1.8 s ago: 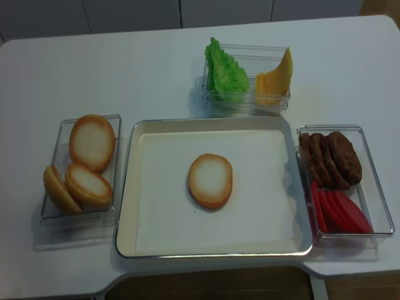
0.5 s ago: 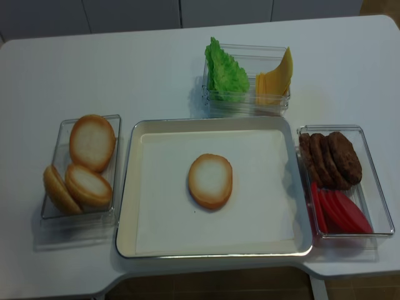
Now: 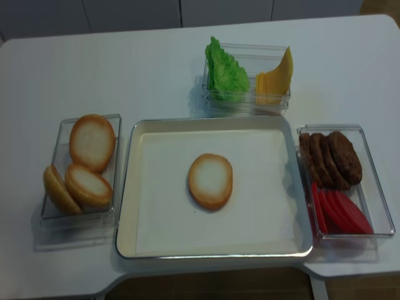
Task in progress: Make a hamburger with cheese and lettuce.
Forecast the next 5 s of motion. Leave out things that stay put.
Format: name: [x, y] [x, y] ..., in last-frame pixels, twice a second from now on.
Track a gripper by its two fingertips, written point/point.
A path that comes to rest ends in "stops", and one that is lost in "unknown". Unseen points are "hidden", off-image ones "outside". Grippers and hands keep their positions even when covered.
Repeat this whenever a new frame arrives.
black robot gripper: outside outside [359, 171]/[361, 166] [312, 122]/[313, 117] [266, 74]/[266, 67] [230, 49]/[226, 40] [219, 60]/[209, 49] [219, 61]/[209, 50] stops

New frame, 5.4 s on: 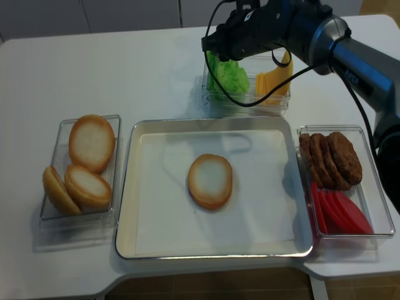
green lettuce leaf: [217, 67] [216, 67] [218, 61] [221, 48] [239, 48] [260, 54] [256, 96] [253, 138] [247, 145] [233, 155] [223, 168]
black robot gripper: [217, 54]/[213, 51] [215, 53]/[212, 51] [217, 40]/[214, 39] [221, 23]/[217, 22] [239, 19]/[235, 18] [259, 21]/[256, 19] [256, 67]/[253, 66] [254, 112]/[250, 110] [246, 121]/[242, 119] [229, 132]/[225, 130] [211, 149]/[208, 147]

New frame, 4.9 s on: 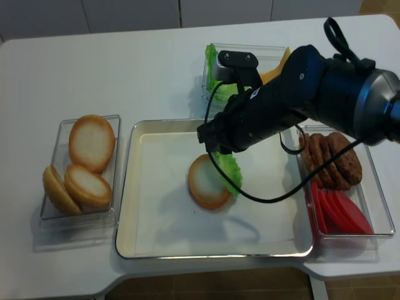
green lettuce leaf: [224, 167] [218, 171] [213, 173] [210, 175] stops
black robot gripper: [213, 148]/[210, 146] [205, 153]/[202, 151] [205, 157]/[199, 153] [207, 161]/[197, 154] [218, 156]/[206, 148] [269, 143]/[255, 134] [333, 125]/[318, 116] [383, 130]/[367, 121] outside outside outside

